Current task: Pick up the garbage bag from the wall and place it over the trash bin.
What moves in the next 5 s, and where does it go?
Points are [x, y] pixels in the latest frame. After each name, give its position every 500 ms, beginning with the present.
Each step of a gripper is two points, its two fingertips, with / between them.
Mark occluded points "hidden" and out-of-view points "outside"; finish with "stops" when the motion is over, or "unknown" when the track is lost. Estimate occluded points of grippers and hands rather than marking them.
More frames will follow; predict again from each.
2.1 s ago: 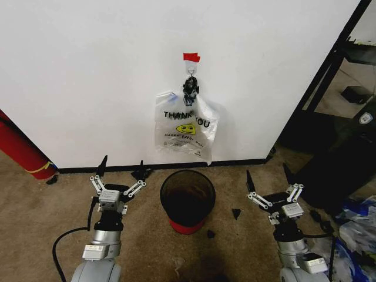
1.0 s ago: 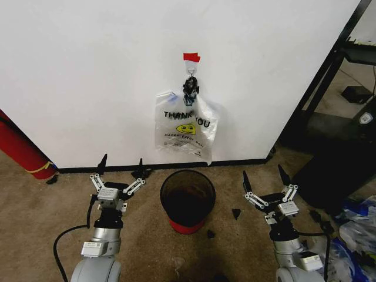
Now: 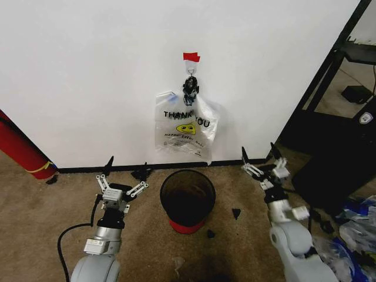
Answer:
robot's left gripper: [114, 158]/[144, 163] [115, 160]/[145, 165] [115, 157]/[145, 162] [113, 158]/[144, 162] [107, 159]/[139, 162] [109, 160]/[141, 164] [106, 161]/[138, 164] [106, 163]/[137, 165] stops
robot's right gripper: [270, 145]/[245, 150] [255, 126]/[233, 129] [251, 121]/[231, 123] [242, 114]/[224, 114] [223, 114]/[203, 117] [219, 122]/[199, 127] [191, 106]/[174, 108] [190, 104]/[178, 105] [197, 104]/[180, 105] [191, 101]/[184, 101] [190, 101]/[189, 101]

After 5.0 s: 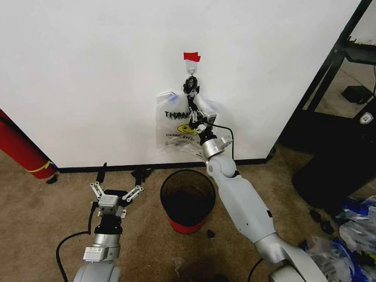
translucent plastic bag with blue tape: [187, 125] [189, 122] [192, 132] [203, 146] [201, 145] [203, 141] [200, 140] [189, 134] stops
robot's left gripper: [107, 164]/[139, 168] [107, 163]/[139, 167] [106, 164]/[138, 168] [104, 163]/[137, 166] [104, 163]/[136, 166] [105, 164]/[137, 167] [108, 161]/[139, 165] [136, 136]/[159, 152] [168, 138]/[179, 153] [171, 135]/[176, 143] [173, 133]/[177, 139]
robot's right gripper: [190, 101]/[189, 101] [193, 129]/[193, 129] [202, 162]/[202, 162] [207, 183]/[207, 183] [209, 192]/[209, 192] [214, 180]/[214, 180] [228, 171]/[220, 178] [249, 159]/[231, 174] [248, 159]/[229, 174] [246, 162]/[228, 177] [246, 162]/[228, 178]

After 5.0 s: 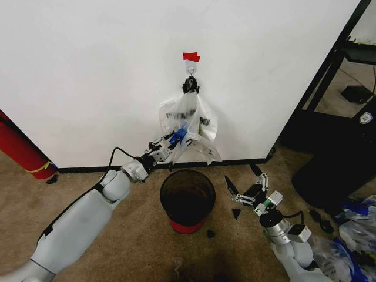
robot's left gripper: [173, 133]/[177, 139] [173, 137]/[173, 137] [172, 136]/[172, 136] [173, 134]/[175, 136] [171, 132]/[176, 139] [174, 134]/[174, 134] [174, 135]/[174, 135] [184, 131]/[184, 131] stops
robot's right gripper: [246, 162]/[228, 178] [247, 161]/[228, 176] [246, 163]/[227, 178] [245, 164]/[227, 180] [245, 165]/[227, 181] [246, 164]/[227, 180] [250, 148]/[231, 159] [216, 127]/[199, 144] [211, 118]/[197, 135] [193, 123]/[186, 140] [197, 133]/[193, 148]

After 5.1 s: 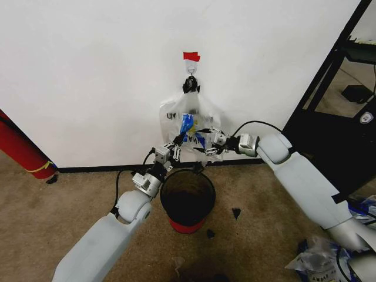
robot's left gripper: [183, 133]/[183, 133] [184, 134]/[184, 134] [183, 135]/[183, 135] [178, 134]/[178, 134] [166, 137]/[166, 137] [169, 141]/[169, 141] [172, 138]/[172, 138] [173, 140]/[173, 140] stops
robot's right gripper: [198, 133]/[195, 148] [211, 134]/[207, 146] [213, 140]/[212, 142] [216, 124]/[216, 124] [226, 136]/[226, 136] [227, 142]/[227, 142] [223, 145]/[218, 149] [216, 138]/[203, 152] [194, 128]/[185, 149] [194, 134]/[191, 147] [200, 134]/[198, 142]

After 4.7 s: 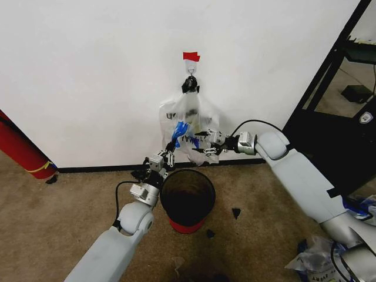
translucent plastic bag with blue tape: [195, 132] [196, 132] [189, 134] [188, 145] [185, 164] [187, 166] [189, 169] [186, 177] [184, 186] [181, 180] [184, 184]
robot's left gripper: [175, 139]/[175, 139] [175, 140]/[175, 140] [160, 143]/[160, 143] [144, 150]/[144, 150] [133, 155]/[133, 155] [129, 143]/[129, 143] [136, 150]/[136, 150] [145, 162]/[145, 162] [139, 162]/[139, 162] [131, 156]/[131, 156] [146, 165]/[146, 165]
robot's right gripper: [197, 136]/[195, 149] [202, 137]/[201, 140] [212, 139]/[212, 139] [226, 173]/[226, 173] [229, 190]/[229, 190] [238, 170]/[238, 170] [240, 171]/[240, 171] [225, 178]/[225, 178] [205, 197]/[205, 197] [219, 174]/[219, 174] [214, 179]/[214, 179]

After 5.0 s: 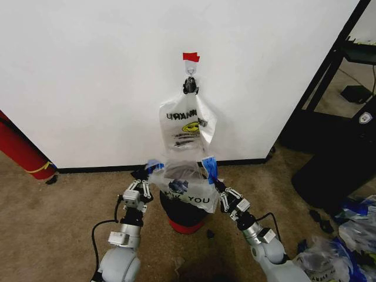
translucent plastic bag with blue tape: [184, 184] [187, 189] [182, 192] [185, 196] [188, 201] stops
robot's left gripper: [146, 165]/[146, 165] [156, 179]/[156, 179] [153, 180]/[153, 180] [157, 191]/[157, 191] [156, 200]/[156, 200] [153, 209]/[153, 209] [157, 203]/[157, 203] [154, 208]/[154, 209] [153, 204]/[154, 204] [154, 210]/[154, 210] [150, 209]/[156, 214]
robot's right gripper: [214, 179]/[214, 179] [210, 180]/[210, 180] [190, 182]/[190, 182] [204, 183]/[204, 183] [218, 204]/[218, 204] [224, 217]/[224, 217] [227, 208]/[227, 208] [226, 226]/[226, 226] [230, 211]/[230, 211] [233, 208]/[233, 208] [234, 205]/[229, 210]

